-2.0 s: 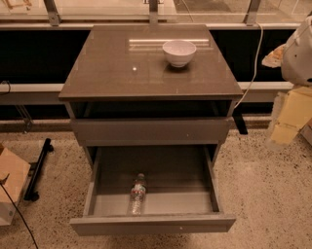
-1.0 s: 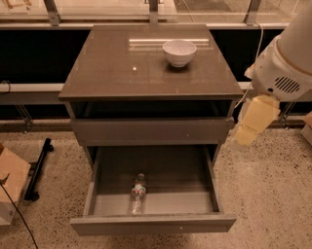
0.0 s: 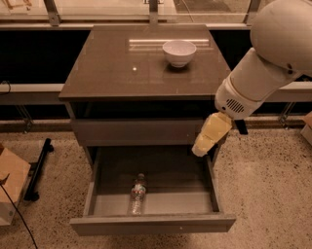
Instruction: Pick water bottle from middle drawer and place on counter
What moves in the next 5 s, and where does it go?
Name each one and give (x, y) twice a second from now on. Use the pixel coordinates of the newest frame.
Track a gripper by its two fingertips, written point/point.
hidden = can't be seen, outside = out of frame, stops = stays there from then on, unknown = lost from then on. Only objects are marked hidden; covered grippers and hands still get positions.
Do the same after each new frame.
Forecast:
robot gripper with yellow fingers: (197, 153)/(222, 99) (187, 152)/(215, 105) (176, 151)/(208, 116) (166, 151)/(203, 128) (162, 153)/(201, 136) (157, 156)/(199, 145) (151, 162)/(196, 158) (148, 164)/(194, 160) (140, 169)/(185, 169) (132, 175)/(176, 177) (125, 178)/(169, 184)

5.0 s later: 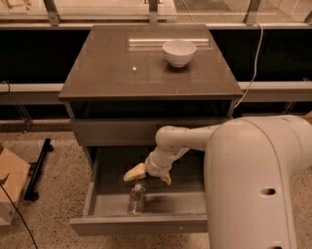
clear plastic water bottle: (138, 195) (138, 195) (140, 195) (144, 195) (144, 194) (151, 184) (159, 173) (178, 169) (205, 161) (221, 124) (220, 89)
robot gripper with yellow fingers: (125, 178)/(169, 184) (123, 182)/(165, 190) (126, 189)/(164, 195) (132, 196)/(165, 199) (135, 199)/(153, 200) (141, 183)/(157, 188) (151, 171)/(163, 177) (167, 168)/(178, 173) (193, 162)/(200, 162) (208, 128)/(214, 126) (207, 94)/(213, 91)

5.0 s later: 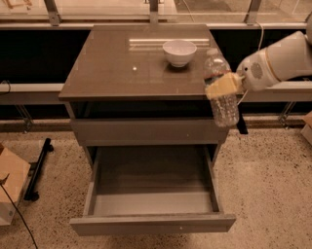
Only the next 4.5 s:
clear plastic water bottle: (220, 89) (211, 65) (208, 54) (204, 51) (194, 41) (184, 40) (175, 39) (170, 45) (168, 51) (168, 51)
robot gripper with yellow fingers: (207, 94)/(213, 91) (198, 71)/(204, 68) (195, 60)/(201, 57) (191, 56)/(197, 53) (180, 46)/(185, 41) (171, 45)/(177, 40) (162, 44)/(168, 38) (158, 49)/(165, 44) (156, 54)/(164, 49) (152, 55)/(170, 44)

